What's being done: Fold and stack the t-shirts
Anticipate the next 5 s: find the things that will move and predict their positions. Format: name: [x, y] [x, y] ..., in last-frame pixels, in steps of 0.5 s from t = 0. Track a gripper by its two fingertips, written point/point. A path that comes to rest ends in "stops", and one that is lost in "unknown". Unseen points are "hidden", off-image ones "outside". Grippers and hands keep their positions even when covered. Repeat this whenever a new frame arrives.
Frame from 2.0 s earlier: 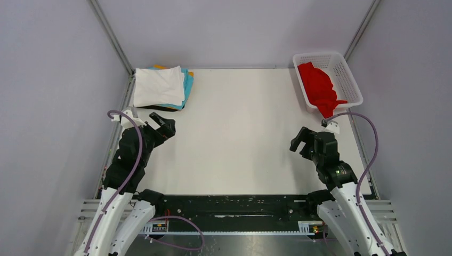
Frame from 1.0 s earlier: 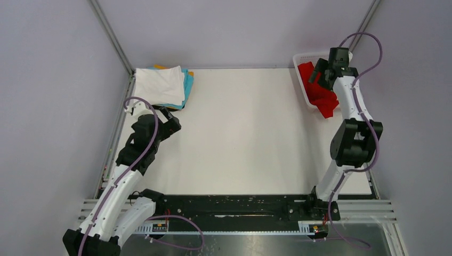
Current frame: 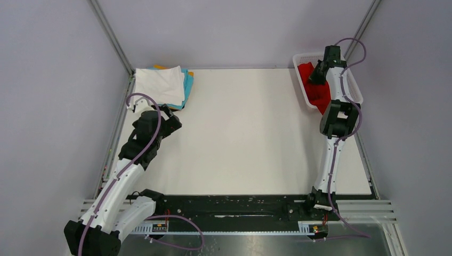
red t-shirt: [319, 87] [322, 73] [282, 55] [230, 120] [244, 132] [244, 132] [243, 131] [243, 130] [235, 128] [224, 120] [228, 136]
robot's left gripper: [158, 129]/[177, 118] [155, 126]/[173, 115] [152, 128]/[169, 117] [152, 135]/[169, 123] [176, 144]/[193, 135] [206, 156]/[220, 151] [224, 150]/[228, 149] [217, 146]/[218, 146] [188, 119]/[189, 119] [133, 110]/[134, 110] [156, 105]/[156, 105]
robot's right gripper: [310, 82]/[310, 82] [322, 42]/[322, 42] [280, 29]/[280, 29] [243, 90]/[243, 90] [242, 121]/[260, 115] [272, 132]/[289, 138] [264, 133]/[276, 139] [266, 139]/[266, 139] [289, 108]/[289, 108] [323, 113]/[323, 113] [305, 121]/[305, 121]

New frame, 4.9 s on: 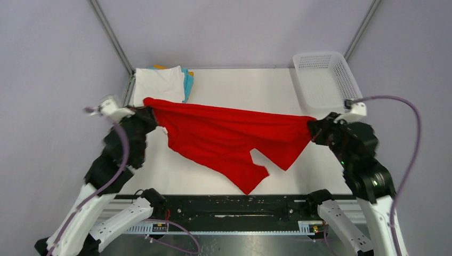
red t-shirt: [229, 136] [223, 141] [223, 141] [223, 141] [223, 140] [218, 135] [216, 136] [218, 135] [221, 130] [191, 136] [220, 164]
robot's left gripper: [150, 106]/[150, 106] [162, 121]/[180, 111] [214, 143]/[233, 145] [227, 182]/[240, 187] [235, 184]/[235, 184] [186, 151]/[187, 150] [180, 144]/[180, 144] [176, 137]/[177, 137] [136, 92]/[137, 92] [57, 83]/[57, 83] [103, 43]/[103, 43]
robot's right gripper: [309, 121]/[309, 121] [282, 122]/[302, 127] [291, 129]/[311, 136] [291, 134]/[311, 141] [290, 136]/[310, 142] [280, 146]/[297, 152] [271, 153]/[283, 156] [276, 148]/[276, 148] [297, 113]/[297, 113] [342, 122]/[342, 122] [341, 119]/[341, 119]

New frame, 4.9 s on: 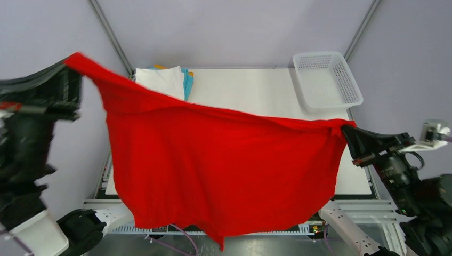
red t-shirt: [218, 163] [236, 165] stops
robot's left gripper: [85, 50]/[85, 50] [193, 75]/[194, 75] [190, 84]/[209, 83] [196, 132]/[215, 127] [199, 144]/[216, 139] [191, 146]/[209, 141] [187, 147]/[205, 142] [187, 147]/[205, 143] [196, 111]/[212, 103] [206, 107]/[214, 103] [207, 108]/[213, 105]
robot's right gripper: [344, 121]/[344, 121] [302, 129]/[302, 129] [284, 114]/[302, 122] [279, 137]/[296, 145] [282, 142]/[295, 149] [296, 129]/[296, 129] [303, 117]/[303, 117] [292, 109]/[308, 119] [265, 129]/[282, 135] [266, 135]/[282, 141] [266, 135]/[282, 141]

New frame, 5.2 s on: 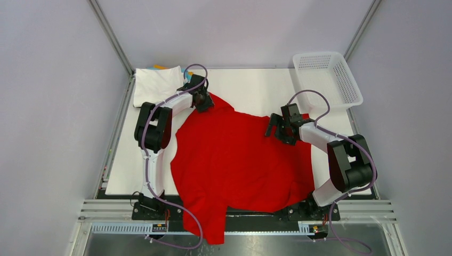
red t-shirt: [238, 163] [238, 163] [238, 161] [238, 161] [238, 161] [237, 156] [235, 146] [233, 136] stops
robot's left gripper: [207, 110]/[213, 107] [212, 106]/[213, 106] [221, 90]/[221, 90] [228, 84]/[240, 75] [204, 116]/[220, 109] [202, 137]/[219, 130] [201, 116]/[216, 108] [197, 118]/[213, 110] [202, 141]/[218, 134] [199, 138]/[214, 129] [197, 138]/[213, 131]
robot's right gripper: [266, 135]/[282, 141] [266, 135]/[283, 141] [266, 135]/[283, 141] [268, 136]/[286, 141] [270, 138]/[287, 144] [267, 141]/[284, 147] [261, 123]/[278, 128] [264, 123]/[282, 128] [262, 155]/[281, 158] [287, 166]/[306, 176] [289, 151]/[308, 159]

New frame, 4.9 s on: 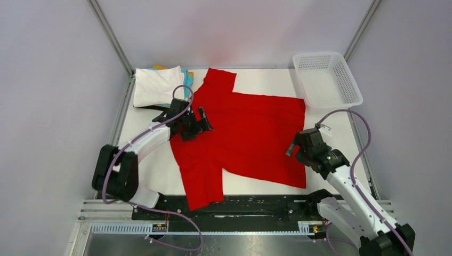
robot's left gripper: [197, 137]/[213, 129] [185, 185]/[203, 181] [184, 204]/[200, 202] [193, 204]/[200, 203] [193, 205]/[199, 205] [198, 204]/[198, 204] [191, 202]/[191, 202] [188, 205]/[188, 205] [189, 210]/[190, 210] [200, 204]/[201, 204] [211, 154]/[212, 154]
robot's right gripper: [289, 151]/[308, 160] [289, 148]/[309, 156] [297, 149]/[315, 159] [301, 152]/[318, 164] [300, 160]/[317, 174] [298, 164]/[314, 178] [292, 175]/[305, 190] [295, 176]/[302, 184] [300, 180]/[300, 180] [301, 179]/[301, 179] [297, 161]/[297, 161]

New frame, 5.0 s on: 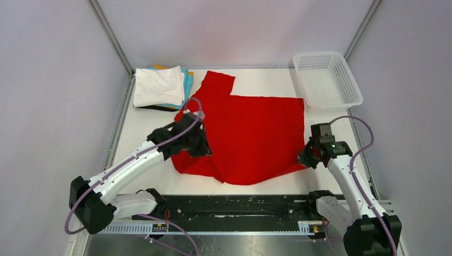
red t-shirt: [237, 134] [237, 127] [237, 125] [237, 125] [237, 126] [236, 133] [236, 146] stops
robot's left gripper: [211, 153]/[211, 153] [198, 131]/[199, 131] [199, 119]/[199, 119] [192, 105]/[210, 101] [190, 135]/[207, 127] [190, 150]/[205, 141] [184, 173]/[201, 162] [183, 175]/[197, 163] stops
robot's right gripper: [297, 161]/[297, 161] [302, 147]/[302, 147] [301, 143]/[301, 143] [296, 130]/[309, 139] [271, 138]/[289, 146] [264, 150]/[281, 157] [265, 165]/[283, 166] [223, 166]/[227, 151] [211, 169]/[208, 159] [213, 168]/[210, 160] [209, 164]/[208, 160]

